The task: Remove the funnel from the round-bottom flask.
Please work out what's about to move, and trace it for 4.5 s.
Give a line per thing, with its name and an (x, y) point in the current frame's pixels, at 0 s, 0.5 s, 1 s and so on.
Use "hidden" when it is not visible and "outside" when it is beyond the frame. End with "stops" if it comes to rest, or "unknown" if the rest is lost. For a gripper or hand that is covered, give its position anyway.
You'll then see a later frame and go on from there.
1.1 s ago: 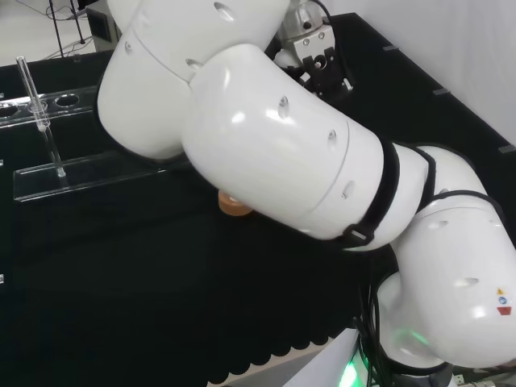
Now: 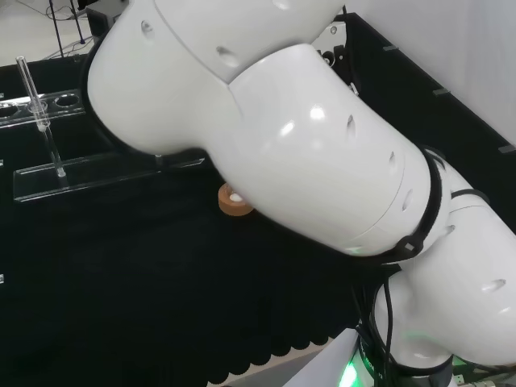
robot's hand: (260, 98) (241, 104) (229, 115) (230, 125) (227, 131) (225, 139) (224, 145) (222, 149) (226, 152) (227, 128)

